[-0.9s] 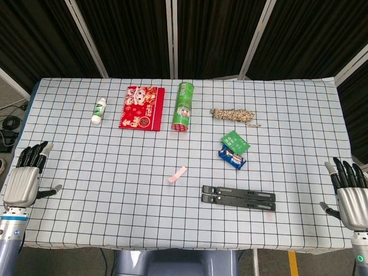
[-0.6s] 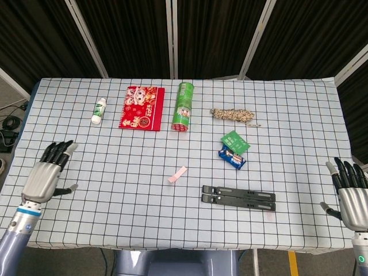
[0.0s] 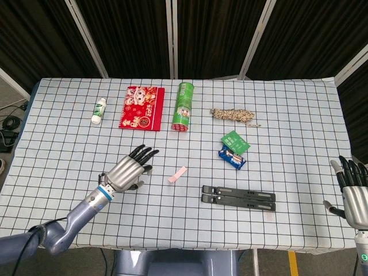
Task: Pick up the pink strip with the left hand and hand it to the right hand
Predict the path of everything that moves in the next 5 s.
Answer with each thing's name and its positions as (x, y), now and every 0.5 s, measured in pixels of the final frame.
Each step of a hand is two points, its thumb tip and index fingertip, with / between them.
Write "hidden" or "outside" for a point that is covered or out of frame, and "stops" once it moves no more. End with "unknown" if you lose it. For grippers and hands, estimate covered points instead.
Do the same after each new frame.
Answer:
pink paper strip: (179, 174) (179, 174) (179, 174) (179, 174) (178, 173) (174, 170) (186, 159) (205, 148) (209, 147) (210, 148) (212, 150)
short pink paper strip: (175, 178) (175, 178) (175, 178) (175, 178) (174, 177) (173, 170) (186, 158) (205, 148) (208, 147) (209, 147) (210, 149)
left hand: (143, 182)/(150, 173) (161, 182)/(167, 176) (167, 181)/(170, 180) (167, 181)/(170, 179) (167, 179)/(170, 177) (171, 168)/(173, 167) (182, 156)/(184, 154) (201, 146)/(202, 143) (205, 145)/(206, 142) stops
right hand: (324, 202)/(332, 161) (327, 201)/(336, 160) (328, 201)/(338, 160) (328, 201)/(338, 160) (328, 201)/(338, 160) (322, 201)/(333, 160) (275, 191)/(272, 150) (226, 172)/(231, 145) (213, 170)/(217, 146) (212, 163)/(214, 148) (215, 159)/(216, 151)

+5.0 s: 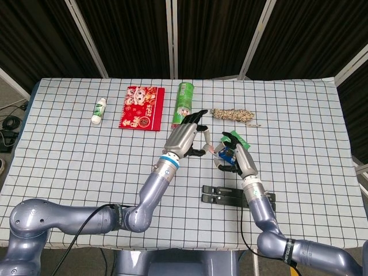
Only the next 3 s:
pink paper strip: (212, 150) (213, 151) (214, 150) (220, 159) (219, 165) (216, 169) (216, 169)
short pink paper strip: (210, 149) (213, 150) (214, 148) (217, 138) (194, 134) (185, 169) (185, 169)
left hand: (207, 147)/(208, 144) (209, 148)/(211, 145) (211, 148)/(212, 145) (212, 141)/(213, 139) (189, 137)/(189, 133) (136, 147)/(134, 102) (85, 166)/(78, 122)
right hand: (215, 159)/(216, 151) (215, 158)/(216, 153) (216, 158)/(216, 154) (221, 163)/(221, 158) (225, 170)/(227, 153) (272, 170)/(275, 131) (318, 179)/(321, 140)

